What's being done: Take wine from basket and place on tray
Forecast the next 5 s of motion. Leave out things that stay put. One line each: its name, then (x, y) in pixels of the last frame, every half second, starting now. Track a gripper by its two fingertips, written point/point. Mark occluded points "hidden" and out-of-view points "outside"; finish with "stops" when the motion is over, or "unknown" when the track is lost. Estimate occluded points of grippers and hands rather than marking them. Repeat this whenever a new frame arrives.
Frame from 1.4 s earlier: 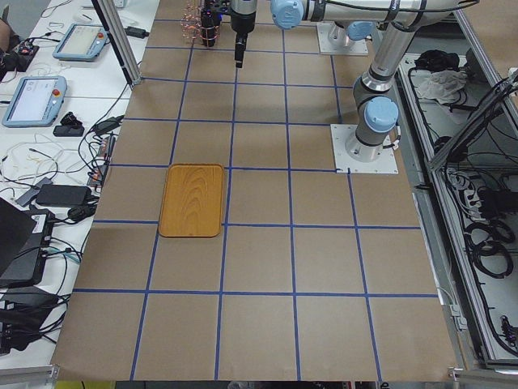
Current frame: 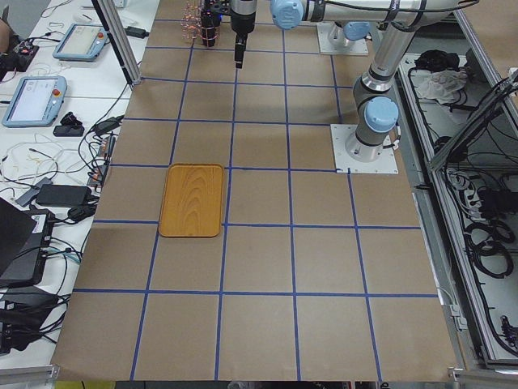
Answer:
robot's left gripper: (239, 68)/(242, 52) (239, 68)/(242, 52) (239, 68)/(242, 52) (239, 68)/(242, 52) (239, 69)/(242, 53) (239, 69)/(242, 53) (238, 69)/(241, 53) (237, 70)/(240, 54) (235, 75)/(236, 58) (233, 82)/(233, 64) (231, 83)/(231, 66)
robot's right gripper: outside outside outside outside outside outside outside outside outside (258, 8)/(260, 3) (263, 32)/(265, 27)

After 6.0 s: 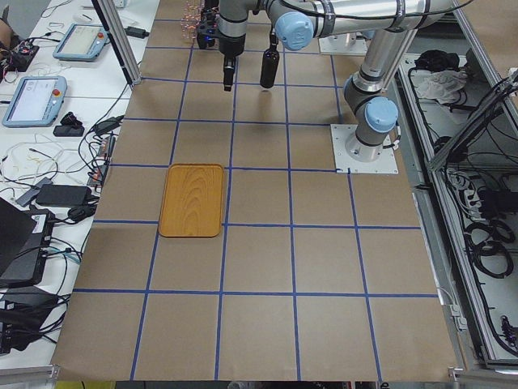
dark wine bottle: (270, 66) (268, 69) (268, 70) (268, 70) (268, 70) (268, 70) (268, 70) (268, 70) (263, 70) (257, 69) (252, 69)
robot's left gripper: (228, 91)/(229, 72) (228, 91)/(230, 72) (229, 90)/(231, 72) (231, 79)/(234, 61) (243, 56)/(246, 40) (260, 44)/(263, 30) (266, 49)/(269, 35) (266, 55)/(269, 42) (266, 56)/(269, 47) (265, 53)/(266, 48) (252, 50)/(254, 45)
robot's right gripper: (274, 49)/(276, 44) (274, 50)/(277, 40) (269, 43)/(273, 31) (255, 11)/(258, 0) outside outside outside outside outside outside outside

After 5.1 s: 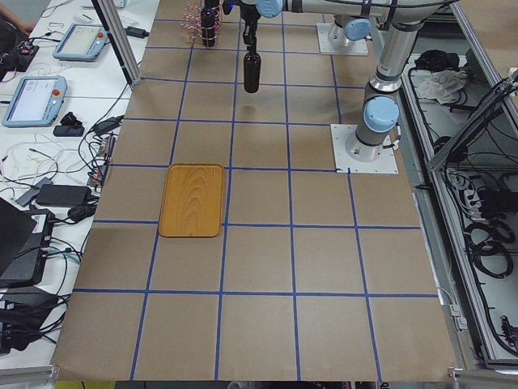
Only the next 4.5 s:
dark wine bottle: (252, 69) (226, 94) (209, 123) (195, 149) (192, 163) (188, 177) (187, 182) stops
robot's left gripper: (250, 51)/(252, 46) (224, 73)/(225, 67) (202, 106)/(204, 99) (189, 137)/(191, 129) (184, 158)/(186, 150) (181, 164)/(183, 157) (181, 164)/(185, 150) (202, 123)/(205, 101) (225, 70)/(228, 52) (240, 50)/(242, 33)

